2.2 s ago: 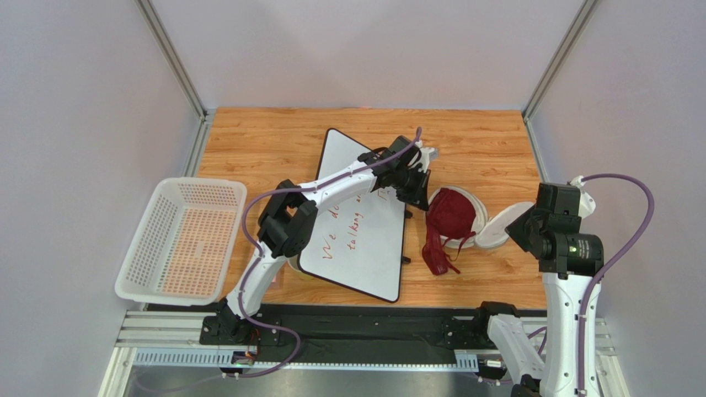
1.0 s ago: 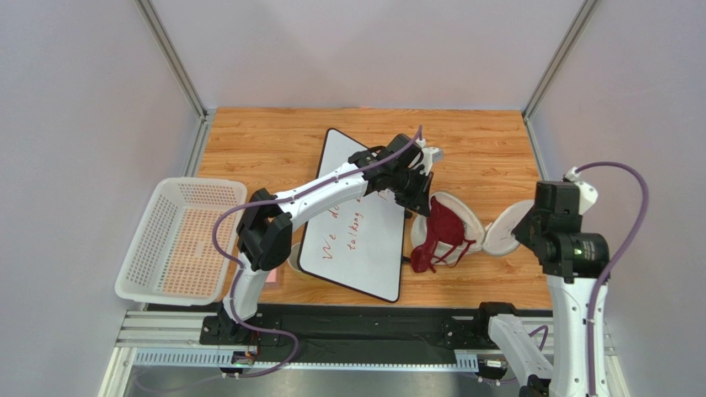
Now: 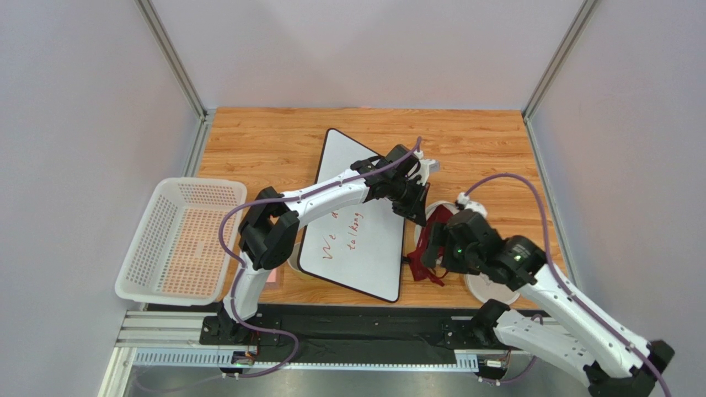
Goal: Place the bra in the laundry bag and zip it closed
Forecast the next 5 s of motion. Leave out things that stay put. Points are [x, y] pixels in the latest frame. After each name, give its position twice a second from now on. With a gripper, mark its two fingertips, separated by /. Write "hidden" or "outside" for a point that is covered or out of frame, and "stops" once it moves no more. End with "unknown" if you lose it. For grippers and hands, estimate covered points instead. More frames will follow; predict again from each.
robot's left gripper: [426, 226]/[426, 226] [425, 227]/[425, 227] [426, 228]/[426, 228] [426, 228]/[426, 228] [427, 231]/[427, 231] [425, 233]/[425, 233] [426, 235]/[426, 235] [433, 239]/[433, 239] [426, 232]/[426, 232] stops
robot's right gripper: [423, 258]/[451, 263] [412, 265]/[431, 266] [417, 269]/[430, 270] [429, 257]/[429, 257] [455, 232]/[455, 232] [439, 229]/[439, 229] [430, 233]/[434, 235] [437, 240]/[464, 252] [441, 248]/[471, 262] [419, 274]/[443, 280] [430, 270]/[442, 274]

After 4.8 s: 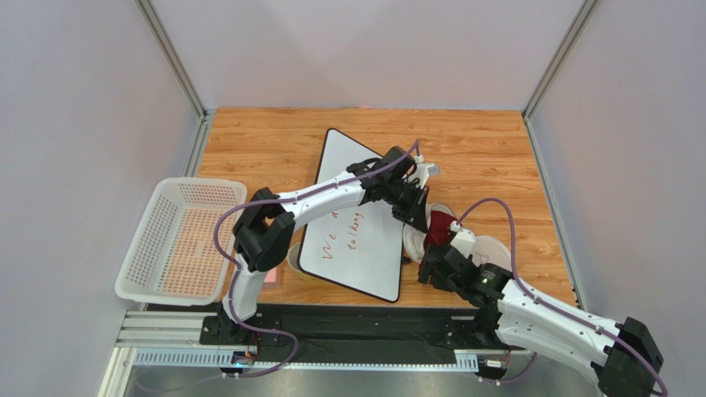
dark red bra: [440, 237] [443, 236] [441, 237] [440, 239] [443, 237] [446, 236] [447, 236] [448, 236] [451, 226] [450, 223] [445, 228]
robot's left gripper: [427, 232]/[427, 232] [426, 234]/[426, 234] [425, 237]/[425, 237] [425, 241]/[425, 241] [425, 239]/[425, 239] [427, 237]/[427, 237] [428, 238]/[428, 238] [430, 239]/[430, 239] [430, 239]/[430, 239] [428, 232]/[428, 232] [425, 216]/[426, 216]
robot's right gripper: [420, 272]/[442, 278] [439, 264]/[439, 264] [442, 239]/[442, 239] [421, 240]/[421, 240] [422, 242]/[439, 249] [448, 234]/[473, 250] [506, 248]/[522, 273] [512, 268]/[522, 287] [516, 263]/[518, 267] [518, 256]/[518, 256] [511, 241]/[511, 241]

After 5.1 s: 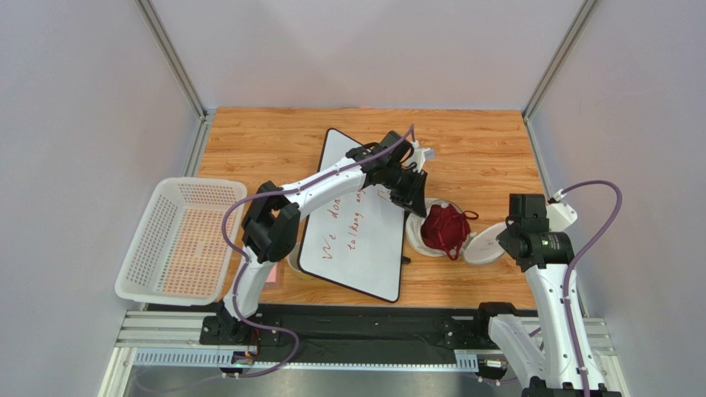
white mesh laundry bag: [459, 235] [458, 236] [458, 236] [461, 234] [472, 227] [469, 234] [469, 232] [472, 230] [469, 235] stops
robot's left gripper: [423, 215]/[426, 216] [438, 199]/[438, 199] [456, 233]/[456, 233] [451, 237]/[451, 237] [447, 239]/[447, 239] [446, 233]/[447, 233] [469, 221]/[470, 221] [455, 233]/[456, 233] [448, 234]/[449, 234] [461, 216]/[463, 216] [451, 229]/[453, 230]
robot's right gripper: [512, 243]/[512, 243] [512, 242]/[512, 242] [514, 240]/[514, 240] [516, 239]/[516, 239] [526, 226]/[526, 226] [519, 237]/[519, 237] [519, 234]/[519, 234] [526, 226]/[526, 226] [525, 233]/[525, 233] [521, 243]/[521, 243] [525, 233]/[525, 233]

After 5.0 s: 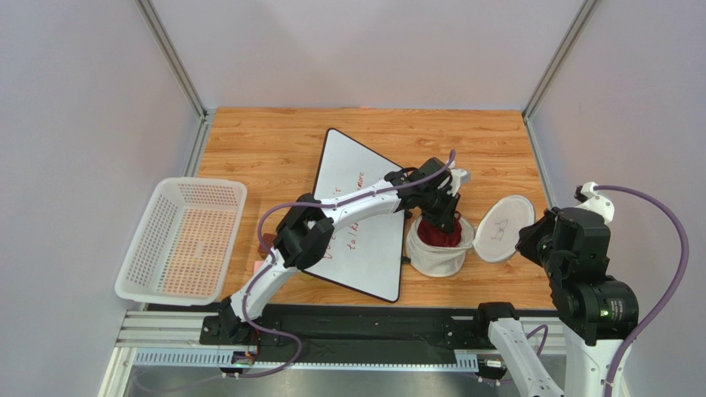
dark red bra: [440, 230] [446, 229] [447, 233] [449, 233] [450, 234] [469, 230] [454, 227] [444, 226] stops
white mesh laundry bag: [469, 237] [474, 235] [475, 236] [475, 236] [475, 236] [495, 233] [478, 231] [466, 230] [465, 232] [461, 231] [458, 231]
robot's left gripper: [451, 229]/[452, 230] [454, 223]/[457, 225] [441, 205]/[450, 211] [418, 201]/[426, 206] [435, 216]/[435, 216] [450, 207]/[450, 207] [442, 201]/[442, 201] [429, 186]/[445, 197] [464, 229]/[473, 258] [480, 231]/[491, 261] [486, 240]/[486, 240]
robot's right gripper: [526, 232]/[526, 232] [531, 224]/[531, 224] [529, 229]/[529, 229] [528, 230]/[528, 230] [528, 231]/[528, 231] [551, 230]/[551, 230] [507, 240]/[507, 240] [516, 233]/[516, 233] [511, 232]/[511, 232] [505, 227]/[505, 227] [501, 224]/[507, 230]

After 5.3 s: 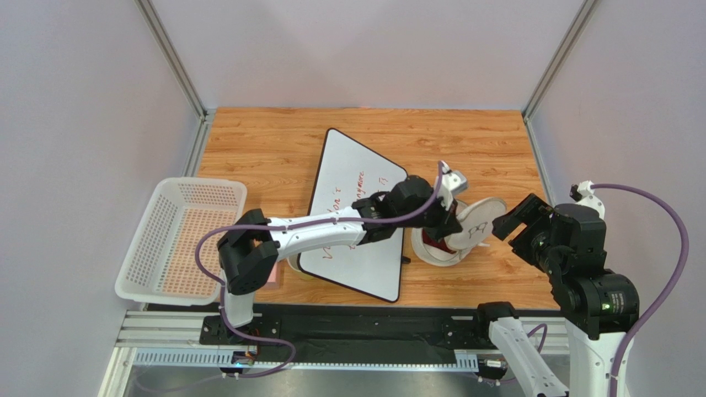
white mesh laundry bag: [456, 232] [448, 225] [449, 225] [450, 226] [451, 231] [456, 240] [460, 244] [459, 245] stops
robot's left gripper: [462, 228]/[462, 228] [443, 220]/[443, 220] [446, 221]/[446, 221] [445, 223]/[445, 223] [424, 213]/[434, 215] [437, 245]/[443, 253] [451, 258]/[456, 267] [457, 263]/[458, 266] [458, 269]/[460, 272] [450, 258]/[456, 274] [439, 254]/[441, 258]
robot's right gripper: [496, 221]/[523, 240] [452, 246]/[473, 265] [453, 242]/[460, 260] [457, 243]/[459, 250] [463, 250]/[463, 251] [467, 251]/[467, 251] [470, 251]/[470, 252] [466, 254]/[466, 255] [465, 253]/[466, 253] [466, 252]/[467, 253] [454, 261]/[458, 272]

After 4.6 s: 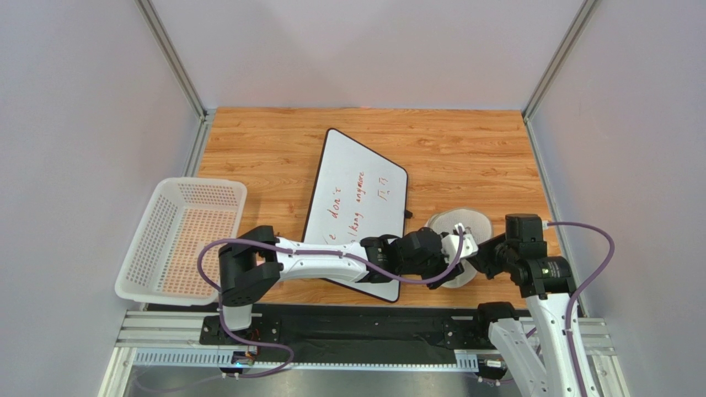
robot's left gripper: [447, 260]/[454, 276] [437, 255]/[440, 260] [423, 269]/[426, 282] [437, 280]/[439, 285] [438, 277]/[443, 284] [432, 275]/[441, 283] [437, 272]/[442, 277] [427, 261]/[427, 261] [430, 257]/[430, 257] [450, 257]/[450, 257] [452, 260]/[452, 260]
robot's right gripper: [464, 252]/[465, 254] [452, 262]/[457, 274] [451, 269]/[452, 271] [451, 266]/[453, 269] [453, 267]/[454, 272] [453, 267]/[454, 272] [453, 267]/[454, 272] [455, 270]/[455, 270] [466, 245]/[467, 246] [462, 234]/[489, 253] [459, 251]/[464, 257]

